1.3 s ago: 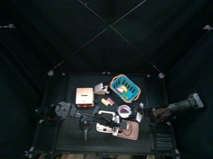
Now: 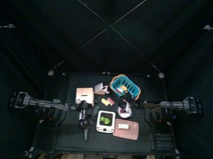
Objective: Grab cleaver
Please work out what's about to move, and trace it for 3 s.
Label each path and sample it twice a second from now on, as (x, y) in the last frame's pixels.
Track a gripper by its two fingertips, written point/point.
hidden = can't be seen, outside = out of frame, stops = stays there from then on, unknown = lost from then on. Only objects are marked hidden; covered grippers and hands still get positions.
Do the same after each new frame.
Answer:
left gripper: (90, 116)/(91, 111) (89, 112)/(89, 107) (88, 108)/(88, 103) (87, 107)/(88, 102) stops
right gripper: (117, 104)/(119, 98) (111, 99)/(113, 93) (106, 94)/(108, 89) (104, 92)/(106, 87) (104, 90)/(105, 86) stops

